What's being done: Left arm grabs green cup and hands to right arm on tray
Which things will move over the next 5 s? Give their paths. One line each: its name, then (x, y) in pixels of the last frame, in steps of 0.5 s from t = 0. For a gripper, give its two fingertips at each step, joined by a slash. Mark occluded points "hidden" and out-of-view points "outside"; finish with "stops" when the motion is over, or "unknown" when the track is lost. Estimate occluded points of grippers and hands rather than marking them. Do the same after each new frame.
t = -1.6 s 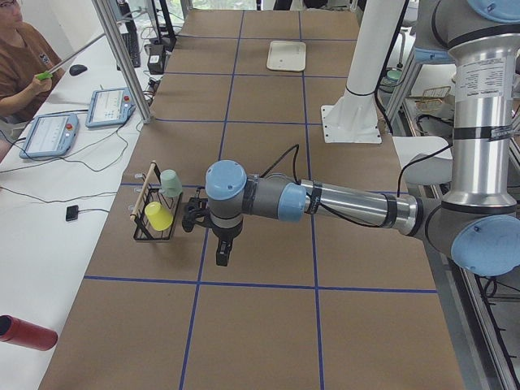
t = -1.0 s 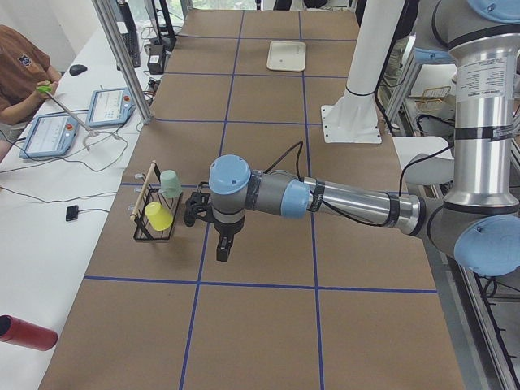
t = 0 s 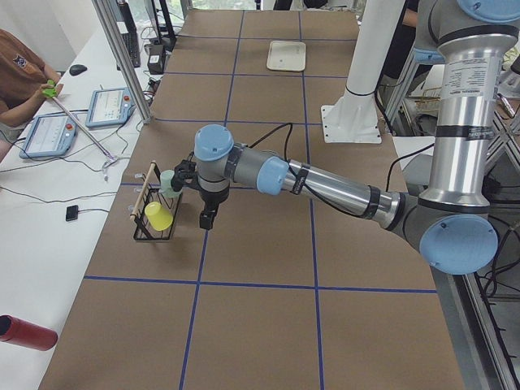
pale green cup: (171, 184) (171, 184) (171, 184) (171, 184) (171, 184) (171, 184) (171, 184) (170, 181) (168, 175) (175, 156) (193, 125)
robot's left gripper: (209, 226)/(219, 201) (198, 193)/(208, 172) (186, 178)/(197, 162) (176, 176)/(187, 161) (170, 182)/(180, 168) (166, 185)/(176, 171) (164, 186)/(175, 172) (164, 187)/(174, 174) (162, 183)/(170, 172) (164, 165)/(171, 154) (185, 133)/(187, 120)
robot's right gripper: (259, 10)/(257, 4) (259, 10)/(257, 4) (259, 11)/(257, 4) (259, 12)/(257, 5) (259, 12)/(257, 5) (259, 12)/(257, 6) (259, 12)/(257, 6) (259, 12)/(257, 6) (259, 12)/(256, 6) (258, 13)/(255, 6) (256, 21)/(253, 15)

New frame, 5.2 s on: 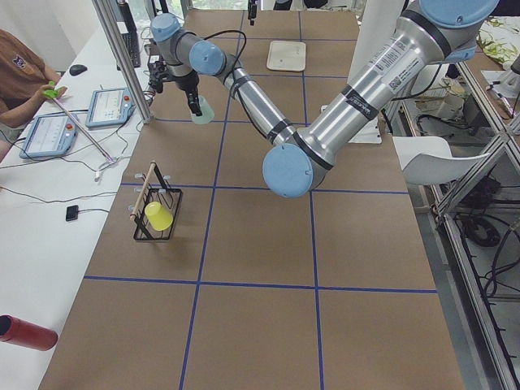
pale green cup: (201, 110) hidden hidden hidden (245, 39) (255, 36) (267, 32) (269, 30) stops
robot's left gripper: (200, 115)/(198, 102) (220, 87)/(214, 74) (230, 72)/(222, 58) (239, 60)/(230, 46) (245, 50)/(234, 38) (262, 49)/(251, 37) (271, 42)/(259, 31) (272, 41)/(260, 31) (274, 40)/(262, 31) stops
robot's right gripper: (253, 26)/(250, 21) (246, 36)/(247, 36) (248, 38)/(251, 43) (256, 32)/(260, 44) (266, 22)/(269, 41) (268, 12)/(271, 34) (268, 9)/(271, 32) (271, 11)/(273, 32) (273, 13)/(275, 31) stops

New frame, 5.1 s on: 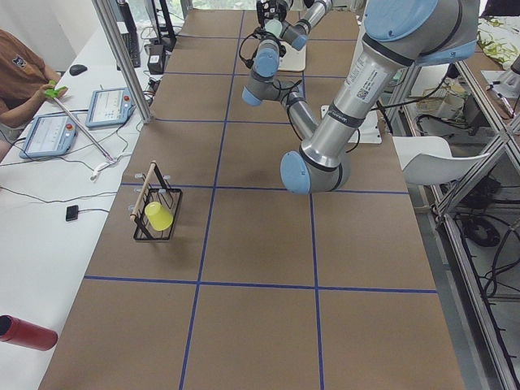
pale green cup: (273, 29) (274, 30) (274, 31) (271, 34) (265, 35) (259, 31) (253, 27) (248, 25) (249, 28) (262, 34) (276, 40)
robot's left gripper: (276, 40)/(264, 31) (276, 41)/(264, 31) (279, 43)/(262, 29) (276, 47)/(259, 32) (259, 61)/(243, 43) (242, 75)/(228, 54) (229, 91)/(216, 70) (225, 101)/(213, 80) (223, 105)/(211, 84) (222, 107)/(210, 87) (223, 112)/(210, 91)
robot's right gripper: (272, 16)/(273, 32) (272, 23)/(273, 27) (273, 24)/(273, 25) (272, 23)/(272, 24) (265, 33)/(265, 33) (256, 36)/(257, 36) (253, 26)/(254, 26) (246, 20)/(246, 21) (247, 27)/(247, 27) (265, 35)/(265, 35) (278, 40)/(278, 39)

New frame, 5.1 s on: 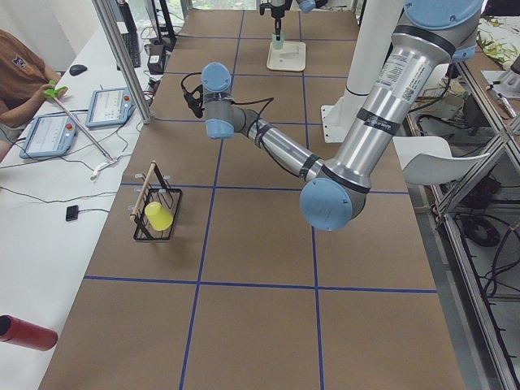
pale green cup: (278, 41) (282, 45) (282, 47) stops
robot's left gripper: (223, 112)/(210, 92) (223, 112)/(210, 92) (223, 112)/(211, 92) (221, 112)/(209, 92) (208, 127)/(199, 104) (195, 166)/(192, 142) (193, 218)/(198, 193) (199, 255)/(209, 229) (210, 269)/(218, 242) (223, 274)/(228, 246) (235, 272)/(238, 243)
robot's right gripper: (279, 41)/(279, 41) (283, 46)/(283, 46) (284, 48)/(284, 48) (283, 45)/(283, 40) (276, 31)/(276, 26) (263, 20)/(263, 14) (253, 12)/(253, 5) (250, 9)/(250, 2) (250, 9)/(250, 2) (252, 12)/(252, 5) (255, 13)/(256, 6)

